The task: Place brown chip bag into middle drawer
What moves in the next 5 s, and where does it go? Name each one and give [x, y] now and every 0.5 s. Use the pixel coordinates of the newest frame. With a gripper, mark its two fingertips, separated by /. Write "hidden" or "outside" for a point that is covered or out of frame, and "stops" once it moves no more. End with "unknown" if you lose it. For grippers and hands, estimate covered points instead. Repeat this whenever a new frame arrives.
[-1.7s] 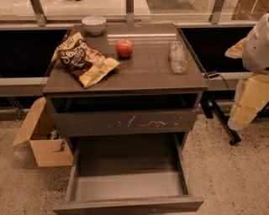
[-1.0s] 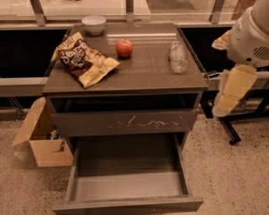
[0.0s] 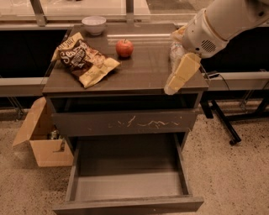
brown chip bag: [84, 60] [84, 60] [84, 60] [84, 60] [84, 60] [84, 60] [84, 60] [84, 61] [84, 60] [78, 46] [72, 43]
robot gripper: [169, 92]/[171, 37] [165, 90]/[168, 35] [147, 80]/[152, 31] [123, 70]/[129, 26] [107, 69]/[115, 28] [95, 71]/[105, 30] [87, 72]/[98, 36] [82, 71]/[92, 45] [79, 66]/[83, 58] [78, 49]/[80, 42] [74, 44]/[75, 38]

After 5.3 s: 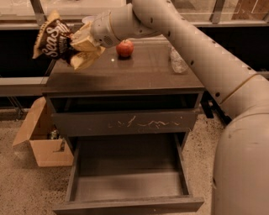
brown chip bag: [67, 43] [61, 62] [58, 68] [73, 78] [107, 106] [125, 122] [126, 126] [134, 145] [143, 165] [148, 167] [153, 168]
robot gripper: [71, 44]/[72, 38] [69, 61]/[68, 55] [66, 67]/[66, 60] [81, 76]/[80, 69] [116, 101]/[114, 94] [132, 118]/[131, 111] [132, 122]/[130, 116] [139, 144]/[138, 138] [148, 165]/[148, 160] [152, 168]/[153, 163] [156, 168]/[157, 164]

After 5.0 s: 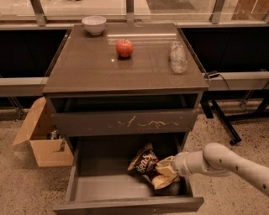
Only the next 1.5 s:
robot gripper: [156, 168]/[157, 164] [155, 167]/[157, 163] [156, 172]/[164, 154] [157, 176]/[171, 146]

